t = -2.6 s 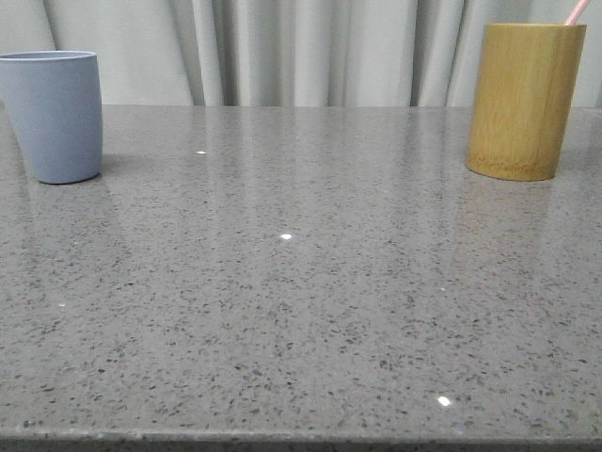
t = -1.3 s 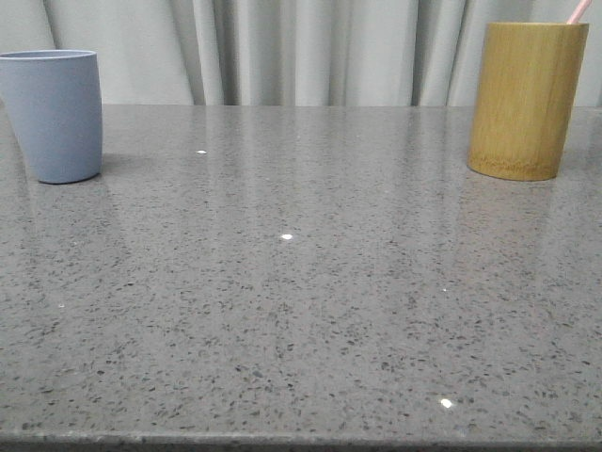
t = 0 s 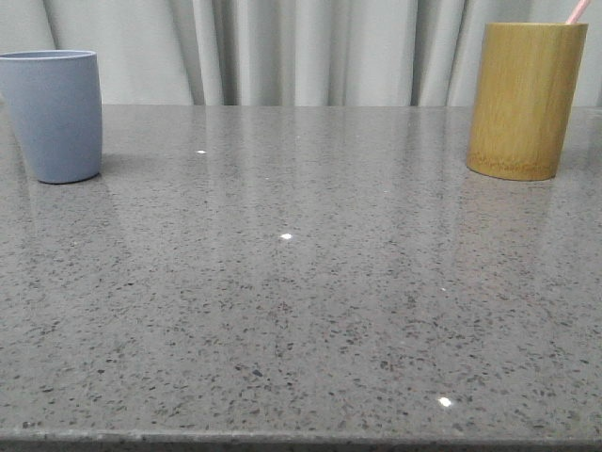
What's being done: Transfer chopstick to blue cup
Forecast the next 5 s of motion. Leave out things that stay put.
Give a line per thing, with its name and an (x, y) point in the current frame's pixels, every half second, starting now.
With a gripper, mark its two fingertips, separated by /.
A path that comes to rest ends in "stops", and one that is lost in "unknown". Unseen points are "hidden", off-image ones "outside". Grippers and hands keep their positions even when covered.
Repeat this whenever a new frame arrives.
blue cup: (54, 116) (54, 116) (54, 116) (54, 116) (53, 115) (51, 112) (83, 64) (208, 52) (263, 116) (267, 119) (270, 122)
black gripper: outside outside outside outside (0, 83)/(40, 77) (0, 85)/(18, 80) (2, 44)/(16, 40) outside (214, 85)/(234, 81) (210, 88)/(247, 83) (205, 90)/(259, 85)

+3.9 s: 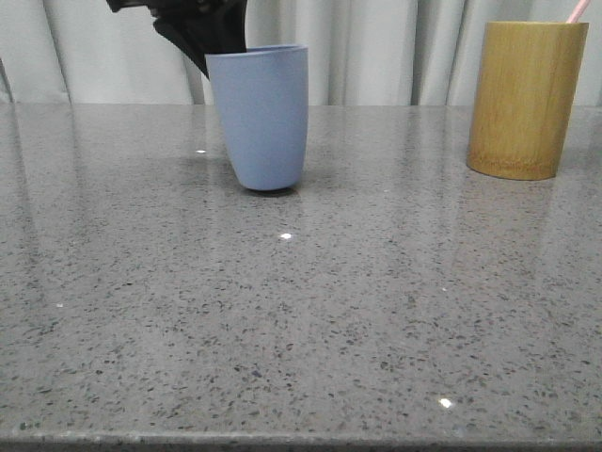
blue cup: (262, 115) (266, 118) (270, 121) stops
black gripper: (215, 85)/(231, 81) (211, 87)/(244, 83) (206, 90)/(257, 85) (195, 50)/(258, 47) outside outside outside outside outside outside outside

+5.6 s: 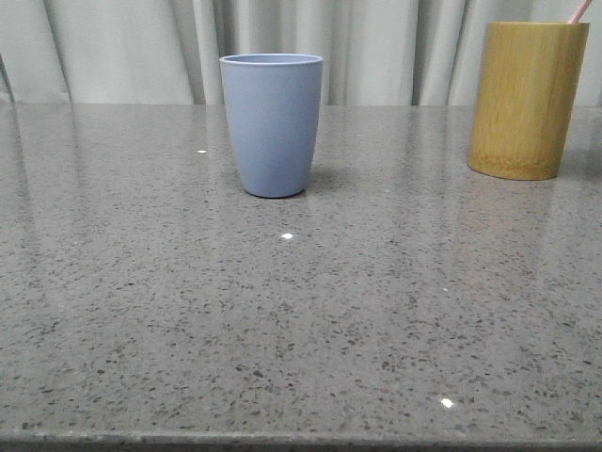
pink chopstick: (560, 41) (560, 41) (560, 40) (561, 39) (575, 25) (554, 5) hidden hidden hidden (288, 38) (281, 46)
bamboo holder: (525, 100) (525, 100) (525, 100) (525, 100) (546, 100) stops

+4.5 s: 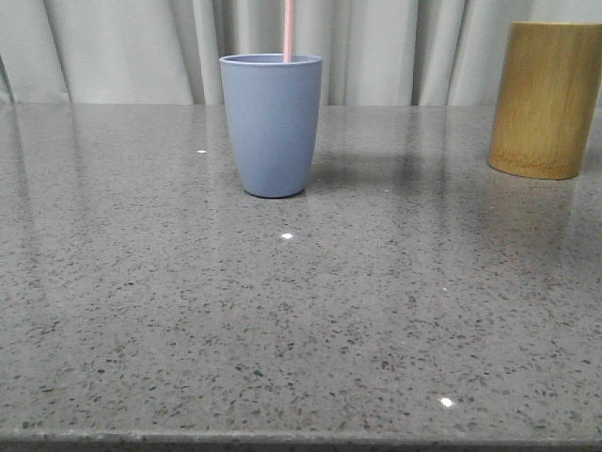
pink chopstick: (288, 38) (281, 46) (274, 55) stops

